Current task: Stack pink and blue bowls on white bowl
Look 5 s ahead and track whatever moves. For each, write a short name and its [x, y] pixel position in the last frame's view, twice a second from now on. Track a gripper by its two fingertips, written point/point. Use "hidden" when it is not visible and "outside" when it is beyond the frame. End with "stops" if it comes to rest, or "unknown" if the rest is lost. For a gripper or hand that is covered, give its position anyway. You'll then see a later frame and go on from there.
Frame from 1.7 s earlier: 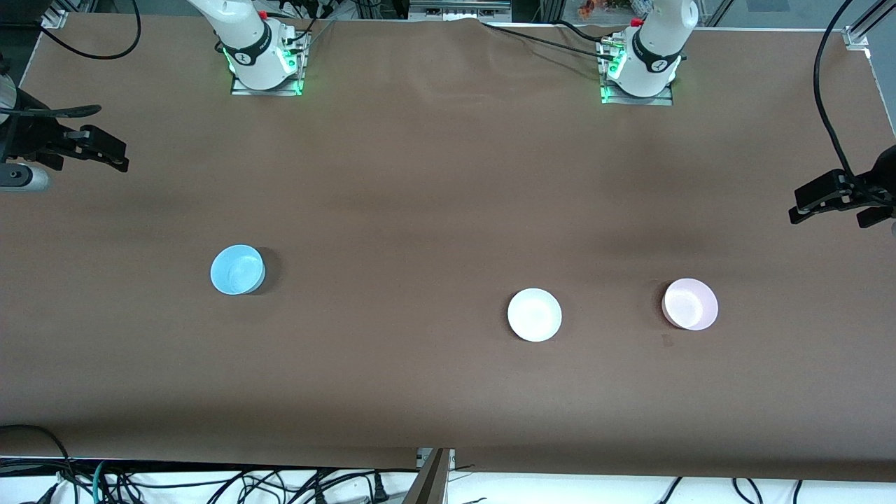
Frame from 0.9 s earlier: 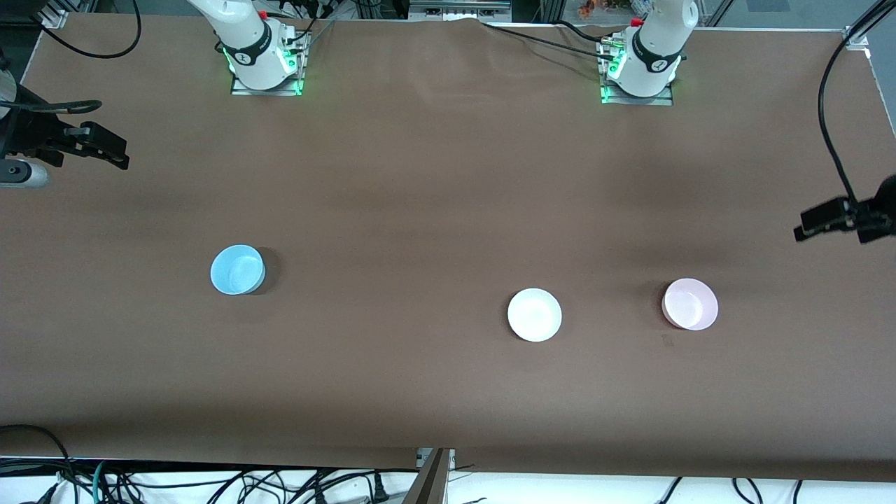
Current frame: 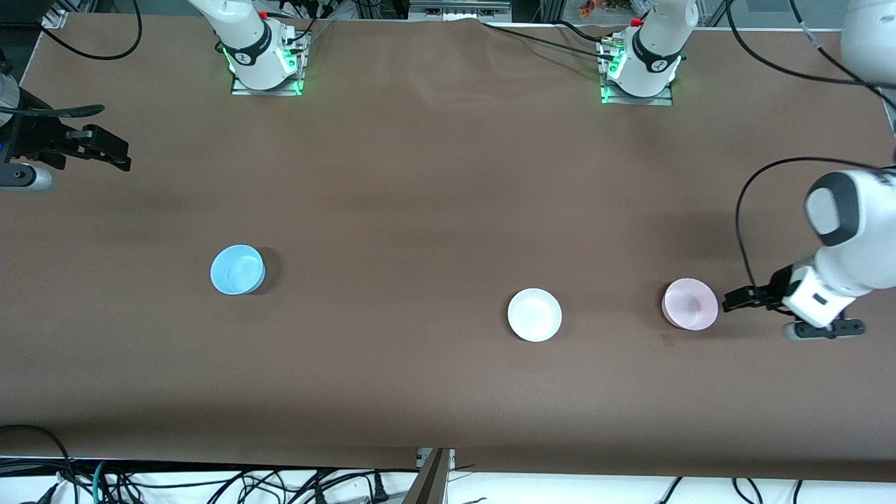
blue bowl: [238, 270] [238, 270] [238, 270] [238, 270] [238, 270] [238, 270] [238, 270] [236, 268] [235, 269] [245, 268] [269, 267]
pink bowl: [690, 304] [690, 304] [690, 304] [690, 304] [690, 304] [690, 304] [690, 304] [689, 302] [683, 301] [652, 305] [616, 306]
robot's left gripper: [727, 308]/[766, 305] [712, 301]/[747, 299] [707, 299]/[734, 298] [697, 299]/[723, 297] [698, 299]/[719, 297] [702, 299]/[719, 297] [704, 298]/[716, 297] [708, 297]/[713, 297] [710, 298]/[711, 298] [676, 304]/[677, 303] [629, 292]/[630, 291]
robot's right gripper: [66, 165]/[126, 166] [72, 177]/[131, 179] [98, 226]/[149, 229] [154, 274]/[196, 276] [186, 278]/[222, 281] [196, 269]/[231, 272] [195, 265]/[227, 268] [208, 265]/[219, 267] [213, 267]/[214, 267] [219, 268]/[220, 268] [251, 268]/[252, 268]

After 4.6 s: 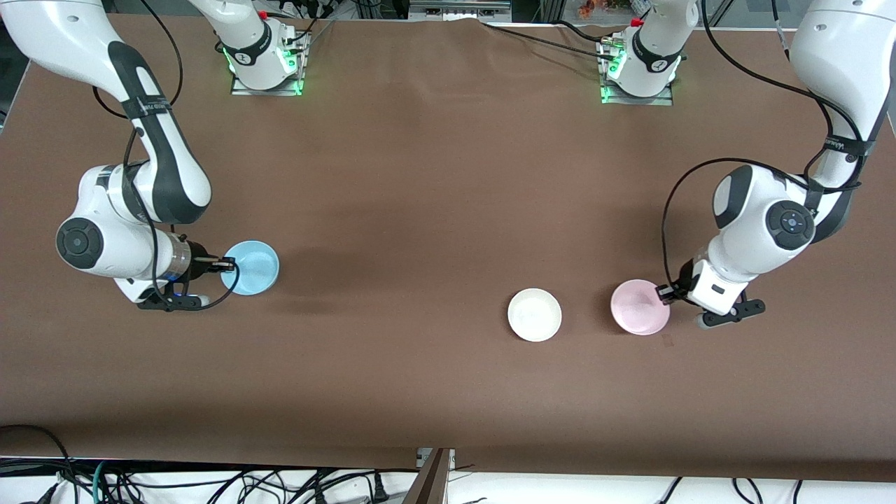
blue bowl: [249, 267] [277, 267] [304, 267] [332, 268] [358, 272] [376, 276] [400, 280] [427, 283] [464, 281] [499, 284] [517, 297]
pink bowl: [640, 307] [607, 306] [574, 306] [545, 306] [539, 312] stops
robot's left gripper: [663, 301]/[664, 300] [614, 288]/[615, 288] [572, 288]/[573, 288] [566, 293]/[567, 293] [558, 298]/[559, 297] [555, 298]/[556, 297] [554, 300]/[555, 300] [548, 302]/[553, 299] [548, 315]/[563, 304] [574, 342]/[588, 329] [599, 345]/[612, 333]
robot's right gripper: [226, 268]/[227, 268] [260, 268]/[261, 268] [281, 270]/[283, 270] [307, 268]/[308, 268] [333, 271]/[334, 271] [352, 274]/[353, 274] [374, 277]/[375, 278] [405, 278]/[406, 278] [441, 277]/[442, 277] [485, 274]/[486, 275] [496, 295]/[497, 296]

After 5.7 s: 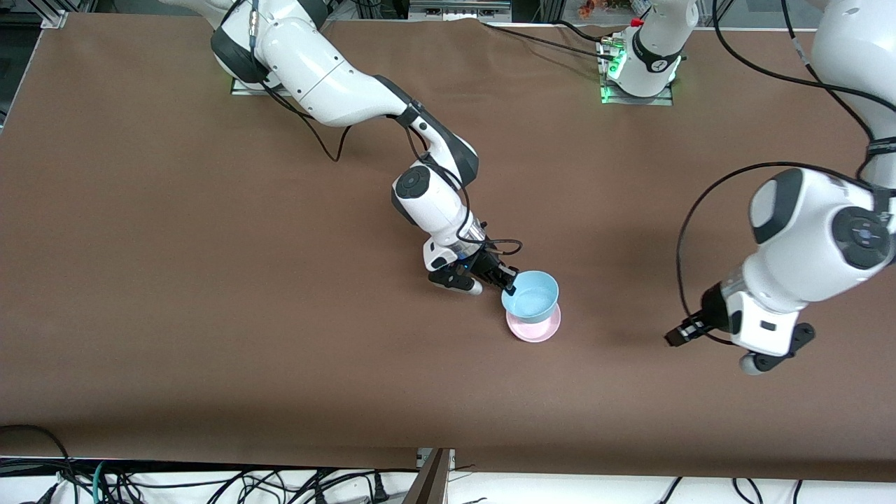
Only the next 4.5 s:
robot's left gripper: [668, 340]/[686, 329] [734, 319]/[757, 313] [790, 288]/[816, 283] [825, 268]/[853, 262] [828, 252]/[860, 246] [819, 245]/[855, 240] [789, 244]/[824, 240] [759, 225]/[791, 222] [748, 215]/[782, 211] [747, 214]/[784, 211]
robot's right gripper: [511, 293]/[512, 293] [510, 294]/[512, 294] [497, 293]/[517, 298] [482, 290]/[515, 298] [425, 289]/[465, 293] [330, 289]/[373, 286] [227, 261]/[276, 252] [117, 215]/[175, 211] [53, 149]/[117, 150] [68, 144]/[130, 145]

